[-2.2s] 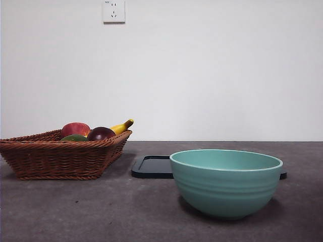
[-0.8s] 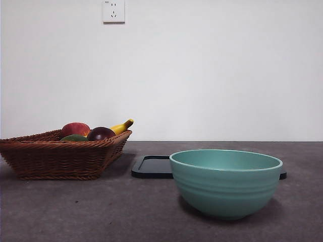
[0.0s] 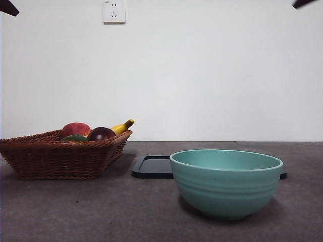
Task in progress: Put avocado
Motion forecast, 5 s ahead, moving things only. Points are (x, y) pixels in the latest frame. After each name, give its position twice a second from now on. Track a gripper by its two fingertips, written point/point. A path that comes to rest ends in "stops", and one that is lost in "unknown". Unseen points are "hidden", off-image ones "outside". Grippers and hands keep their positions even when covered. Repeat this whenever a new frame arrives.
green avocado: (74, 149) (74, 149) (74, 149) (74, 149) (71, 149) (67, 130) (109, 93) (191, 100) (224, 140) (224, 176) (229, 182)
left gripper: (0, 35)/(17, 14) (1, 59)/(23, 38) (44, 110)/(95, 97) (47, 142)/(97, 135) (48, 154)/(90, 149) (53, 135)/(86, 132) (97, 98)/(134, 100) (175, 106)/(221, 107) (203, 145)/(258, 145) (198, 178)/(259, 175) (198, 134)/(268, 122)
right gripper: (294, 7)/(322, 38) (303, 16)/(322, 46) (303, 16)/(322, 46) (303, 16)/(322, 46) (303, 16)/(322, 46) (303, 16)/(322, 46) (304, 16)/(322, 47) (307, 14)/(322, 45) (307, 13)/(322, 43) (307, 13)/(322, 43) outside

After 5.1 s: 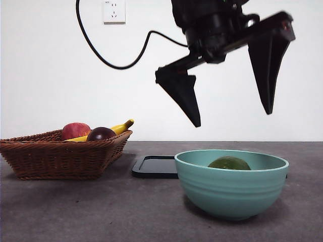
green avocado: (229, 182) (225, 182) (225, 182) (226, 182) (227, 173) (192, 148) (190, 150) (186, 150) stops
teal bowl: (232, 184) (232, 184) (232, 184) (232, 184) (227, 174) (196, 145) (195, 150) (192, 151) stops
left gripper: (198, 127)/(270, 114) (81, 0)/(137, 3) outside outside outside outside outside outside outside outside outside
right gripper: outside outside (265, 54)/(315, 94) (250, 165)/(298, 175) (259, 172)/(267, 173) (217, 144)/(227, 149) (219, 123)/(248, 135) (252, 43)/(299, 44) (273, 0)/(319, 2) outside outside

